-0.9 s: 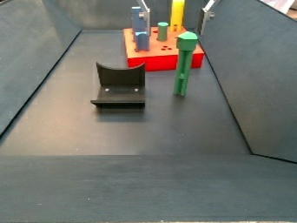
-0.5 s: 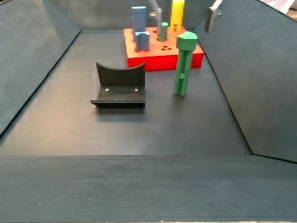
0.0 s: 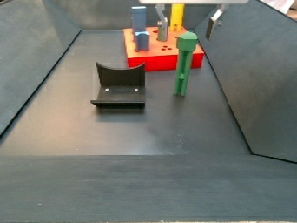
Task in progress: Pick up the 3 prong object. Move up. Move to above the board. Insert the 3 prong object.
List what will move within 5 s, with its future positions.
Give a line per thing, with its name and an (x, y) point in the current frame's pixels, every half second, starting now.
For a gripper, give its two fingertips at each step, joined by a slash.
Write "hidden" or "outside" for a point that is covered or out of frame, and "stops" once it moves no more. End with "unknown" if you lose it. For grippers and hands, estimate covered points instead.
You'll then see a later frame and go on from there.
green three-prong peg: (184, 63) (183, 63) (182, 62) (183, 57) (187, 49) (190, 39) (191, 21) (192, 4) hidden hidden hidden
gripper: (167, 39)/(205, 39) (164, 50)/(200, 49) (172, 53)/(188, 53) (174, 55)/(190, 54) (176, 53)/(192, 53) (180, 28)/(198, 28) outside outside outside outside outside

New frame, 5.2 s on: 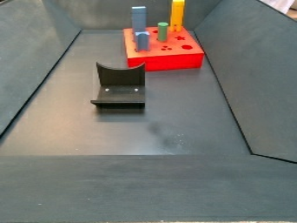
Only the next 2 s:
green three-prong peg: hidden (168, 0) (168, 9) (165, 18) (166, 22)
gripper: outside outside outside (157, 3)/(169, 2) (160, 10)/(172, 8)

